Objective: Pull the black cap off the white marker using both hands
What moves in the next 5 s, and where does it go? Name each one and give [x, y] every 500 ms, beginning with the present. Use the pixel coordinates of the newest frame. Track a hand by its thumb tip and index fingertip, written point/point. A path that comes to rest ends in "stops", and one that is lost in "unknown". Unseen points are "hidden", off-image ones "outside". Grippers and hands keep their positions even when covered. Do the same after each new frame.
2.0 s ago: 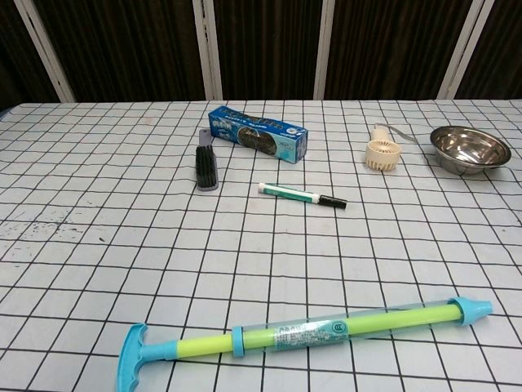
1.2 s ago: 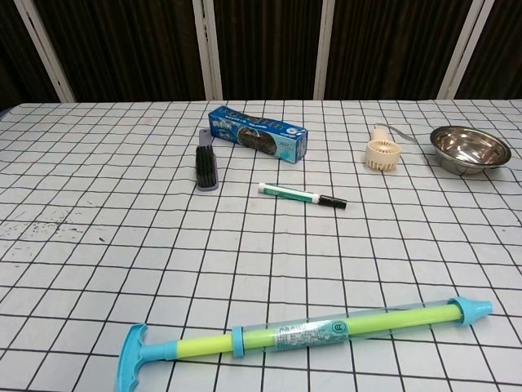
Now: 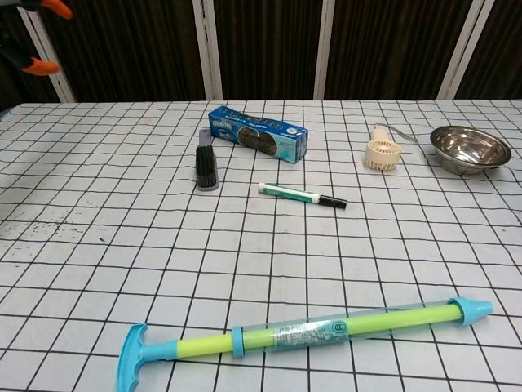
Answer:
white and green marker: [293, 194] [293, 194] [293, 194] [293, 194] [293, 194] [293, 194] [292, 195] [290, 196] [292, 184] [282, 159] [247, 94]
black marker cap: [332, 202] [332, 202] [332, 202] [332, 202] [332, 202] [332, 202] [332, 202] [330, 205] [333, 194] [326, 168] [299, 100]
left robot hand: [57, 68]/[70, 16] [179, 111]/[197, 82] [224, 155]/[239, 137] [246, 174]/[259, 157] [269, 182]/[279, 171] [283, 193]/[292, 181] [287, 200]/[296, 188] [285, 203]/[294, 190] [287, 190]/[295, 179] [277, 165]/[285, 154] [241, 101]/[251, 88]

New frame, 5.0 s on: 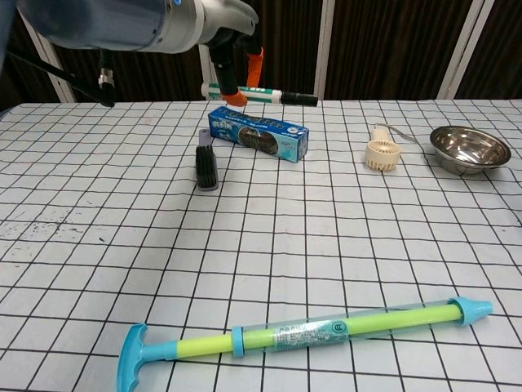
white and green marker: [247, 94] [251, 82] [272, 82] [280, 81] [298, 83] [310, 87] [316, 91] [321, 89] [317, 92] [318, 93] [319, 97]
black marker cap: [299, 100] [305, 82] [329, 82] [336, 81] [355, 82] [367, 87] [374, 91] [378, 87] [375, 89] stops
left robot hand: [241, 101]/[251, 88] [245, 91]/[253, 76] [268, 91]/[274, 76] [275, 91]/[281, 75] [294, 94]/[300, 77] [306, 98]/[312, 81] [312, 103]/[318, 85] [316, 100]/[323, 82] [312, 104]/[319, 85] [313, 105]/[320, 86] [314, 109]/[321, 90]
right robot hand: outside outside [493, 86]/[469, 18] [423, 87]/[403, 35] [375, 80]/[361, 39] [356, 88]/[349, 57] [360, 96]/[356, 71] [360, 96]/[360, 77] [369, 93]/[371, 81] [376, 99]/[381, 84] [378, 100]/[386, 85]

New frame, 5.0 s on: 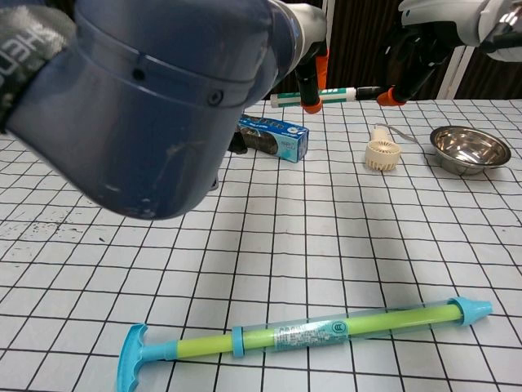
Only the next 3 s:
white and green marker: [319, 97] [319, 100] [303, 100] [294, 134] [302, 197] stops
black marker cap: [375, 92] [374, 91] [393, 101] [400, 143] [377, 194] stops
left robot hand: [314, 109]/[321, 90] [314, 113]/[321, 93] [299, 112]/[305, 93] [287, 144]/[294, 127] [282, 155]/[295, 122] [221, 120]/[245, 62] [66, 91]/[102, 17]
right robot hand: [378, 100]/[386, 85] [378, 98]/[386, 84] [397, 108]/[401, 94] [407, 146]/[406, 134] [411, 151]/[399, 109] [449, 110]/[436, 57] outside

